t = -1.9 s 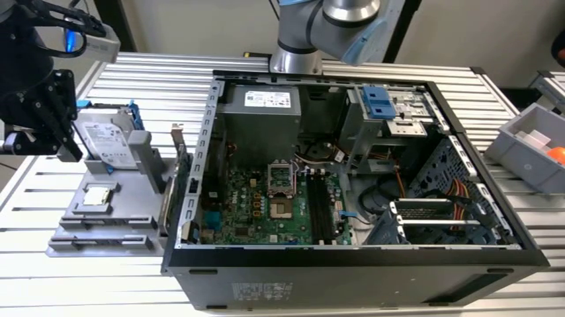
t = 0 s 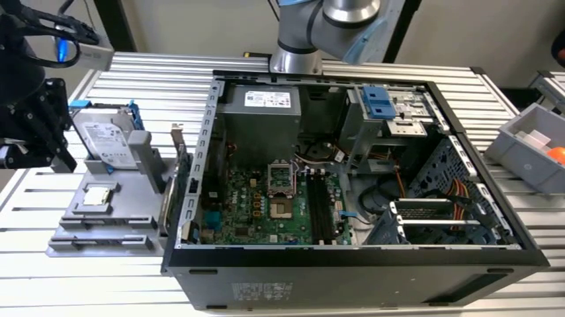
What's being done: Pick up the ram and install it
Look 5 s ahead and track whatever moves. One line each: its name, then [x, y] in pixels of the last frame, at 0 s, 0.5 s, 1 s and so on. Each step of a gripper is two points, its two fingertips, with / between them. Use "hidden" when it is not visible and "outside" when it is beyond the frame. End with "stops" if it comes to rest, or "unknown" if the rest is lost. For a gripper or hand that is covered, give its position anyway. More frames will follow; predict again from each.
gripper: [66, 168]/[66, 168] [63, 175]/[63, 175] [58, 183]/[58, 183] [55, 191]/[55, 191] [54, 192]/[54, 192] [54, 192]/[54, 192] [54, 192]/[54, 192] [54, 192]/[54, 192] [54, 192]/[54, 192] [63, 156]/[31, 221] [63, 156]/[31, 221]

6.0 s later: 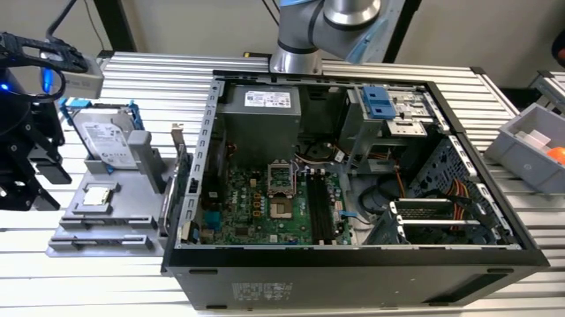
gripper: [65, 159]/[34, 223] [67, 162]/[37, 226] [69, 165]/[40, 229] [72, 168]/[43, 231] [74, 170]/[46, 233] [75, 173]/[48, 235] [77, 174]/[50, 236] [77, 174]/[50, 236] [78, 176]/[52, 238] [79, 178]/[53, 239] [81, 180]/[55, 241]

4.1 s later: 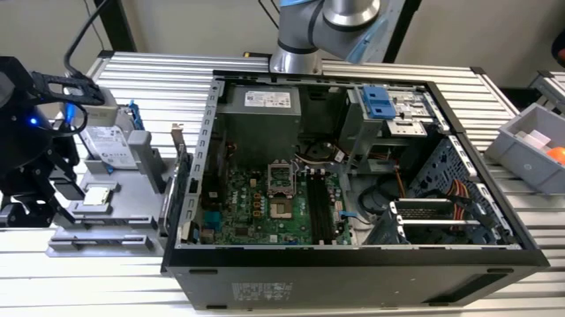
gripper: [78, 176]/[52, 238] [79, 178]/[54, 240] [81, 180]/[55, 241] [82, 182]/[57, 243] [84, 184]/[59, 245] [85, 186]/[61, 246] [86, 188]/[62, 248] [88, 190]/[64, 249] [89, 191]/[66, 250] stops

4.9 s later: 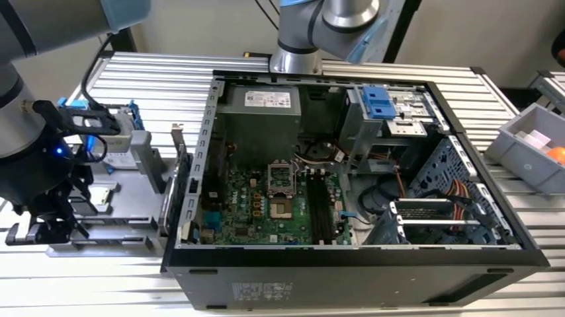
gripper: [91, 194]/[68, 253] [92, 196]/[69, 254] [93, 197]/[70, 255] [93, 198]/[71, 256] [93, 199]/[71, 256] [93, 199]/[71, 257] [94, 200]/[72, 258] [94, 201]/[73, 259] [94, 202]/[73, 259] [96, 203]/[74, 260] [99, 206]/[78, 262]

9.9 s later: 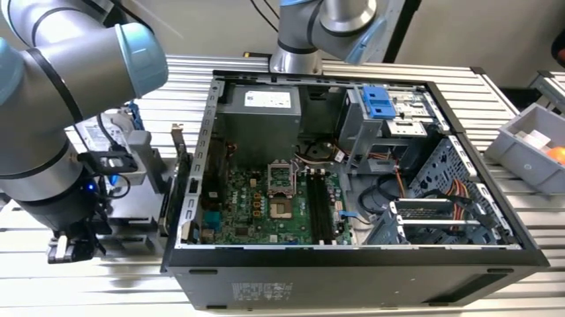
gripper: [105, 216]/[90, 268] [106, 215]/[90, 267] [106, 215]/[90, 267] [106, 215]/[90, 266] [106, 215]/[90, 266] [101, 242]/[101, 242] stops

